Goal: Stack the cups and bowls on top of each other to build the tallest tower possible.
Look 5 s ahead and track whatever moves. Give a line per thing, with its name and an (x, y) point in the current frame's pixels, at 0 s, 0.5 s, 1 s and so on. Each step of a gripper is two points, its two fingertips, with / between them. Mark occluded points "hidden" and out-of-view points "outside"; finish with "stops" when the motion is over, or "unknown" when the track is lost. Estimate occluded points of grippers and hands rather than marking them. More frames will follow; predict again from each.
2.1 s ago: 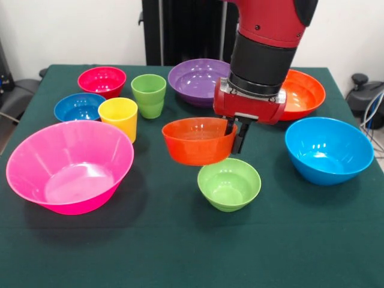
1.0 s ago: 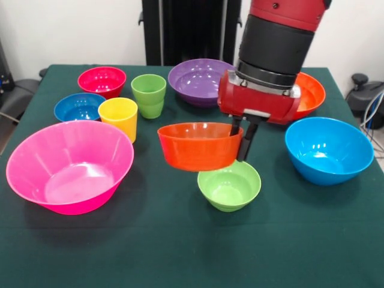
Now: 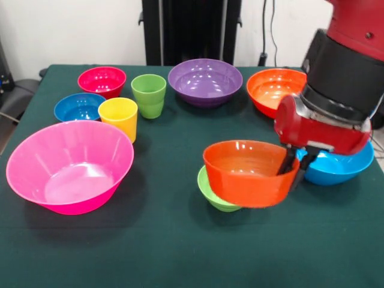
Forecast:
small deep orange bowl: (251, 173) (255, 194) (251, 213) (251, 204) (262, 176) (267, 168) (266, 166) (253, 173) (247, 172) (245, 170) (241, 169)
gripper: (292, 188)/(292, 188) (293, 209)/(293, 209) (289, 227)/(289, 227) (288, 225)/(288, 225) (304, 193)/(304, 193) (316, 181)/(316, 181) (309, 181)/(309, 181) (293, 188)/(293, 188) (285, 186)/(285, 186) (283, 184)/(283, 184) (279, 183)/(279, 183)

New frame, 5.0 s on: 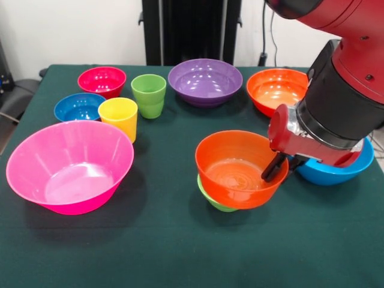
small deep orange bowl: (241, 169) (229, 157) (223, 150) (224, 152) (230, 159) (236, 165) (239, 167) (238, 167) (235, 165) (233, 164) (232, 166)
gripper: (279, 183)/(279, 183) (263, 170)/(263, 170) (256, 164)/(256, 164) (257, 165)/(257, 165) (266, 173)/(266, 173) (273, 179)/(273, 179) (275, 180)/(275, 180) (273, 179)/(273, 179) (269, 176)/(269, 176) (267, 177)/(267, 177) (265, 178)/(265, 178)

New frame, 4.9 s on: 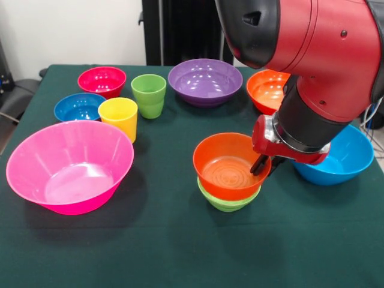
small deep orange bowl: (232, 166) (232, 166) (232, 164) (232, 164) (232, 164) (232, 164) (232, 164) (233, 164) (230, 174) stops
gripper: (265, 178)/(265, 178) (265, 177)/(265, 177) (263, 175)/(263, 175) (264, 175)/(264, 175) (264, 175)/(264, 175) (264, 175)/(264, 175) (264, 175)/(264, 175) (269, 175)/(263, 174) (278, 176)/(255, 172) stops

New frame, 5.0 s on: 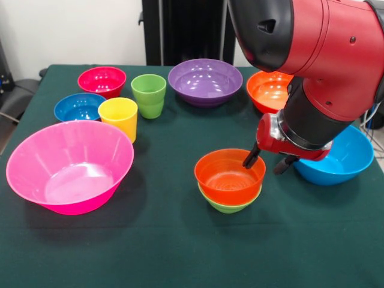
gripper: (278, 176)/(256, 171) (280, 175)/(257, 171) (280, 175)/(257, 171) (280, 176)/(258, 172) (282, 182)/(259, 178) (280, 183)/(257, 179) (276, 183)/(254, 178) (276, 183)/(253, 178) (276, 183)/(253, 179) (275, 184)/(253, 180) (272, 187)/(255, 184)

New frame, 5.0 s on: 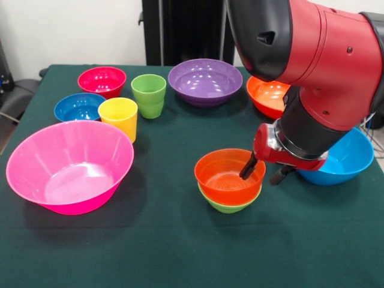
small green bowl: (230, 187) (224, 192) stops
gripper: (275, 187)/(253, 182) (263, 186)/(263, 186) (263, 186)/(263, 186) (262, 187)/(262, 187) (267, 188)/(258, 186) (276, 192)/(254, 188) (279, 193)/(256, 189) (279, 191)/(256, 187) (289, 187)/(265, 182) (307, 178)/(279, 173) (313, 163)/(283, 158)

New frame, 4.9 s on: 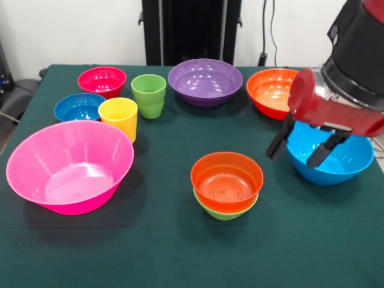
gripper: (314, 164)/(284, 159) (302, 167)/(268, 162) (263, 175)/(230, 172) (225, 182)/(191, 181) (191, 182)/(155, 181) (157, 184)/(118, 183) (153, 188)/(115, 188) (151, 200)/(115, 201) (141, 199)/(107, 200) (124, 172)/(91, 172) (103, 139)/(69, 136)

